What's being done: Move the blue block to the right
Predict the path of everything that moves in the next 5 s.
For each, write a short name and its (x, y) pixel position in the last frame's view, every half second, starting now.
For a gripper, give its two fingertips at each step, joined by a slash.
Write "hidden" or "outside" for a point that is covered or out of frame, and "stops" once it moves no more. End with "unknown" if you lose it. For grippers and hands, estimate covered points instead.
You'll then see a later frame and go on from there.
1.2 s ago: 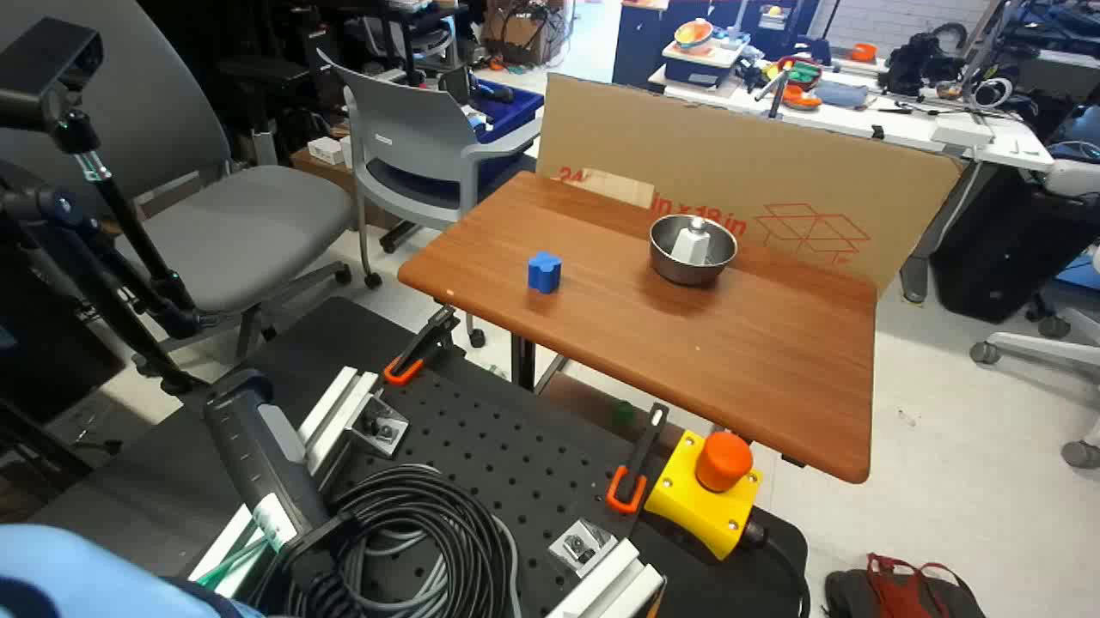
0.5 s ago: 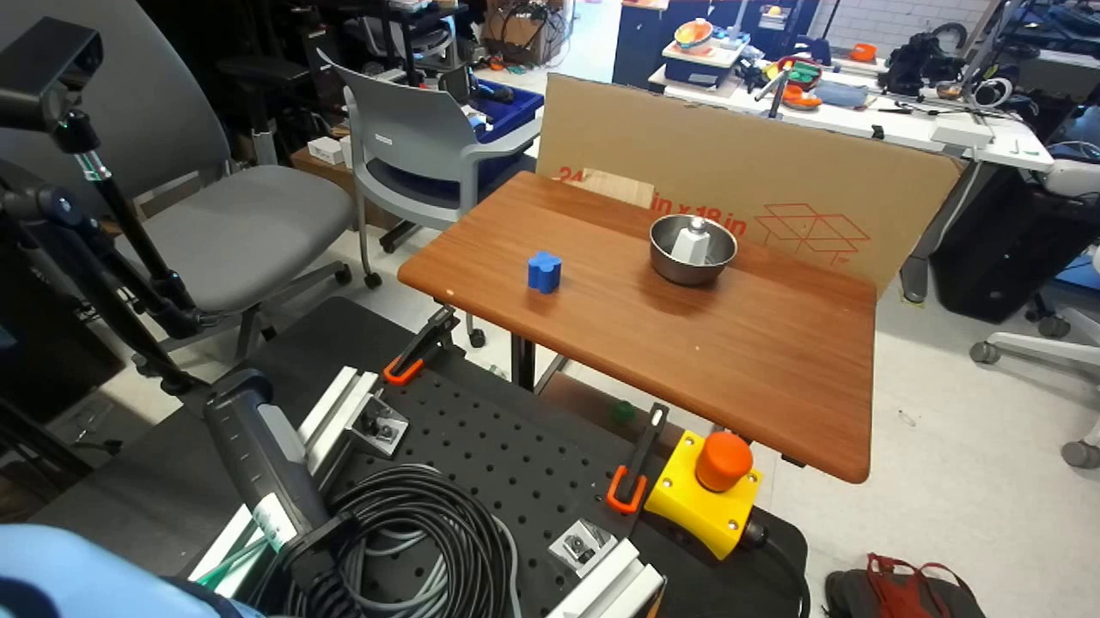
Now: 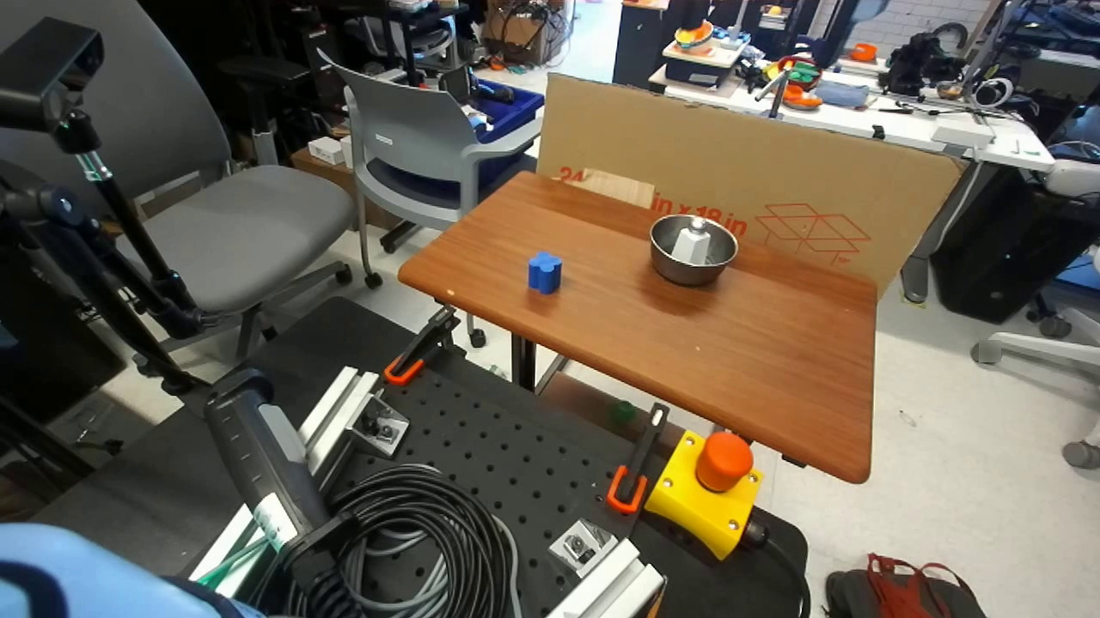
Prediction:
blue block: (545, 273) (545, 273) (545, 273) (545, 273) (545, 273) (588, 241) (646, 196) (704, 152) (808, 186) (848, 248) (838, 283)
gripper: (825, 65)/(700, 33) (666, 175)/(579, 152) (615, 237)/(542, 219) (588, 251)/(523, 235) (577, 266)/(517, 251) (557, 282)/(528, 274) (566, 257)/(540, 251) (705, 172)/(672, 165) (859, 199)/(819, 187) (860, 272)/(825, 258) (850, 310)/(818, 296)

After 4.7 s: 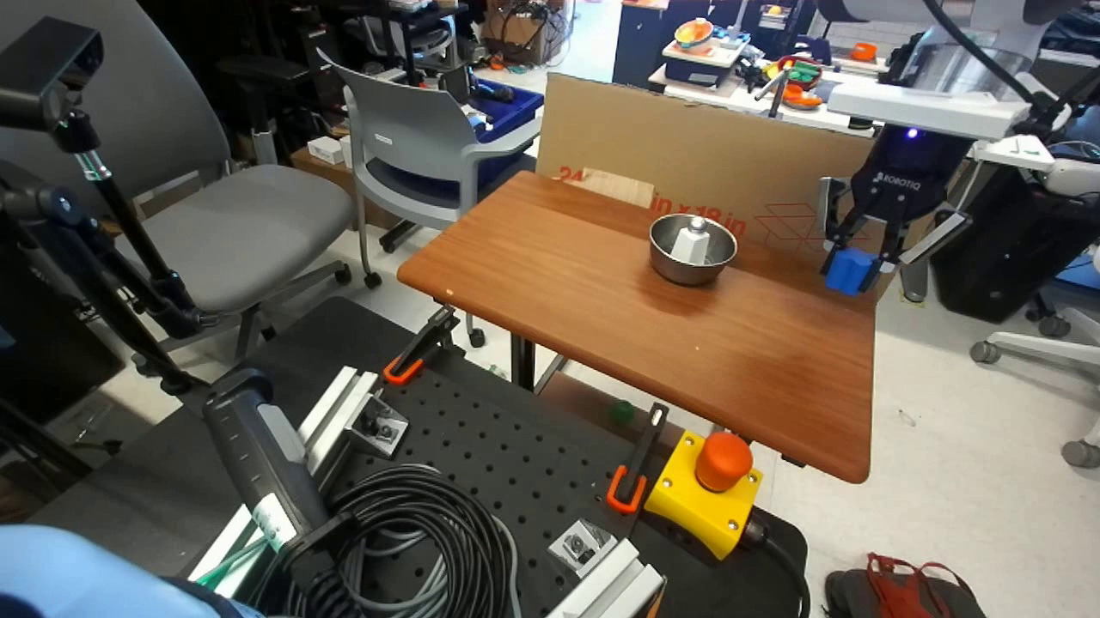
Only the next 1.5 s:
blue block: (849, 271) (833, 289) (823, 306) (822, 306)
gripper: (862, 292)/(828, 279) (843, 310)/(812, 297) (835, 323)/(806, 311) (840, 321)/(794, 303)

